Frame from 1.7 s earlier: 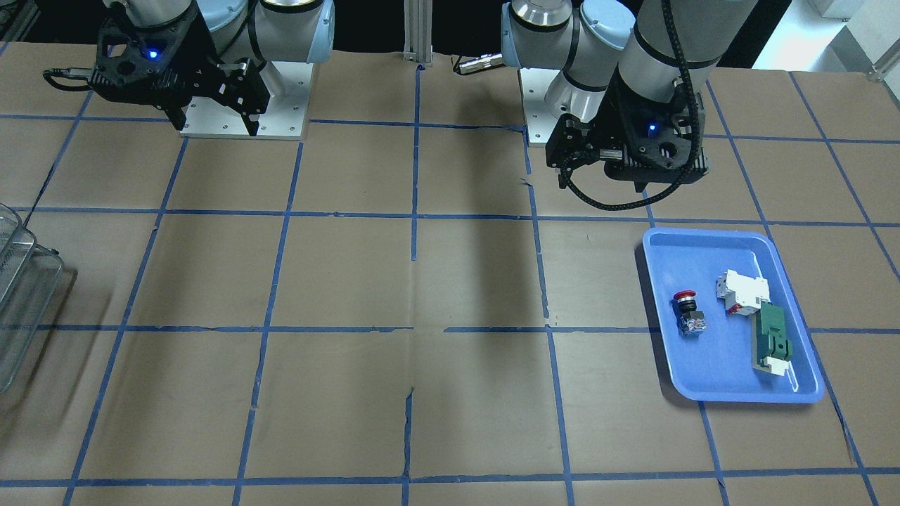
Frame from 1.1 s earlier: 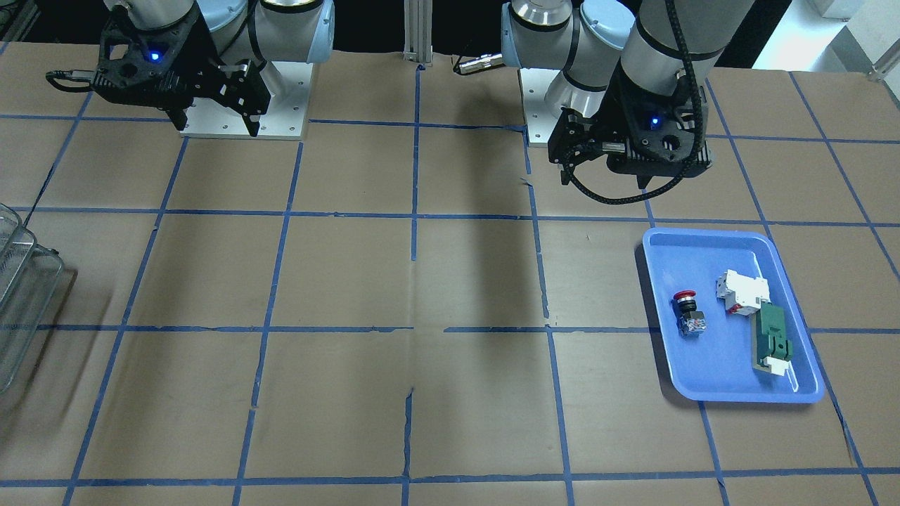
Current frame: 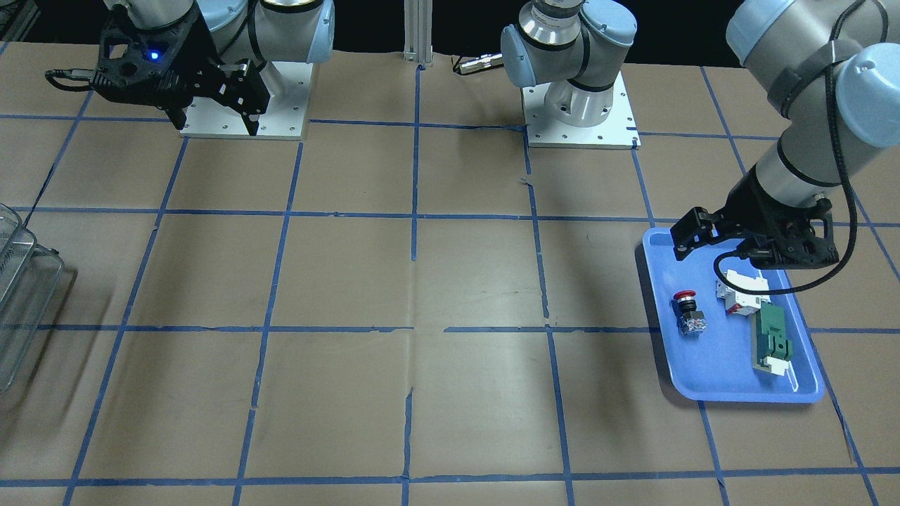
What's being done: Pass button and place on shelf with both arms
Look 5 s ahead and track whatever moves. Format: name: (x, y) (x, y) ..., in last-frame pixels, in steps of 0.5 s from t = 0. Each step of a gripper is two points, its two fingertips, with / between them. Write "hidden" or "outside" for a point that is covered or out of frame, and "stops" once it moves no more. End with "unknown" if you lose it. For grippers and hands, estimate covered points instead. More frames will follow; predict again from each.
red-capped push button: (689, 312) (689, 312) (689, 312) (689, 312) (689, 312) (692, 311) (696, 310) (627, 307) (514, 304) (417, 279) (340, 258)
robot's left gripper: (738, 267)/(683, 267) (725, 295)/(676, 291) (713, 300)/(667, 295) (709, 299)/(665, 295) (695, 300)/(669, 297) (698, 300)/(678, 297) (710, 301)/(690, 289) (650, 313)/(637, 294) (533, 315)/(526, 293) (431, 300)/(426, 276) (357, 269)/(353, 245)
robot's right gripper: (252, 131)/(184, 125) (251, 132)/(184, 125) (239, 136)/(172, 127) (207, 147)/(146, 132) (231, 161)/(191, 141) (262, 181)/(241, 151) (268, 193)/(254, 157) (260, 206)/(255, 165) (234, 230)/(244, 184) (227, 248)/(243, 199) (225, 274)/(245, 219)

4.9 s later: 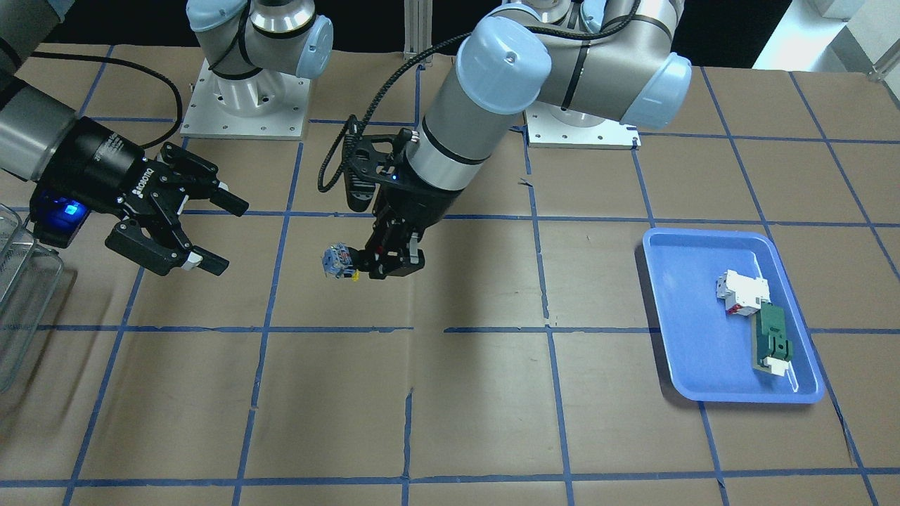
red-capped push button: (349, 261) (318, 251) (288, 241) (272, 234) (271, 231) (270, 228) stops
robot's left gripper: (375, 277)/(371, 253) (323, 259)/(321, 234) (301, 259)/(302, 234) (294, 261)/(296, 237) stops
robot's right gripper: (226, 265)/(245, 211) (222, 290)/(245, 232) (224, 293)/(248, 235) (230, 284)/(253, 226) (220, 283)/(243, 226) (221, 261)/(241, 205) (238, 249)/(253, 194) (254, 249)/(266, 195) (262, 253)/(271, 200) (269, 248)/(276, 206) (276, 240)/(280, 215)

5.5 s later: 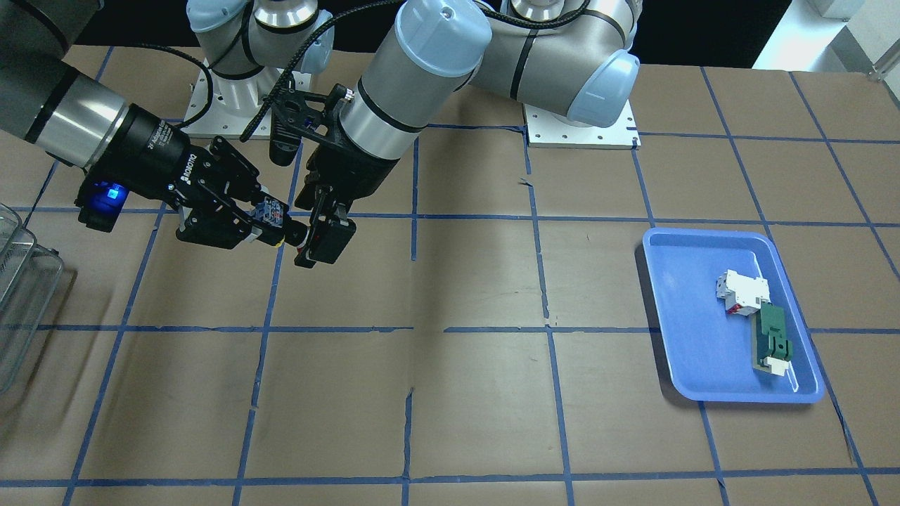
red-capped push button: (278, 222) (245, 233) (192, 239) (103, 237) (14, 234) hidden hidden hidden hidden hidden hidden
robot's left gripper: (300, 263)/(300, 212) (329, 257)/(322, 201) (439, 254)/(413, 198) (540, 254)/(498, 206) (603, 239)/(542, 210) (626, 218)/(558, 213) (643, 206)/(576, 206) (637, 202)/(573, 203) stops
robot's right gripper: (281, 238)/(285, 213) (271, 241)/(275, 217) (179, 248)/(178, 229) (42, 228)/(28, 215) outside outside outside outside outside outside outside

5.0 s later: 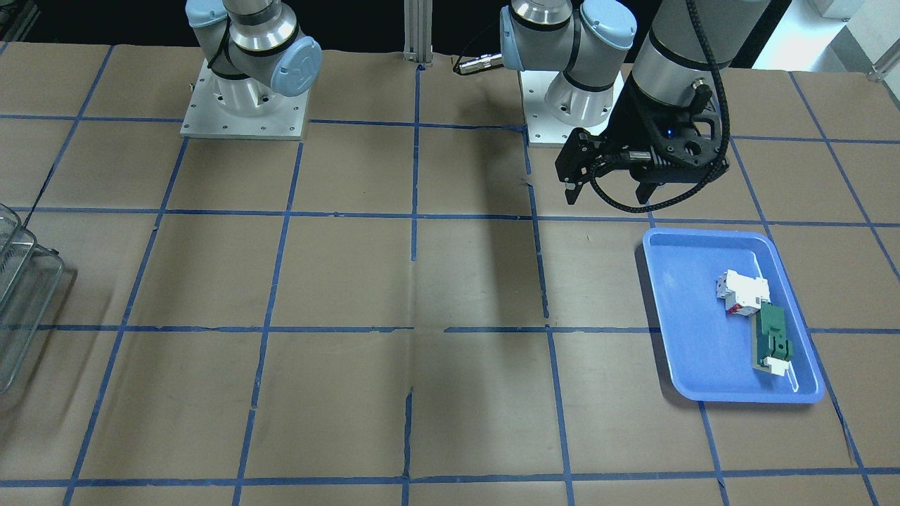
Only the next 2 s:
robot's right gripper: outside (71, 183)/(0, 170) (212, 156)/(142, 150) (254, 141)/(188, 139) (266, 135)/(202, 136)

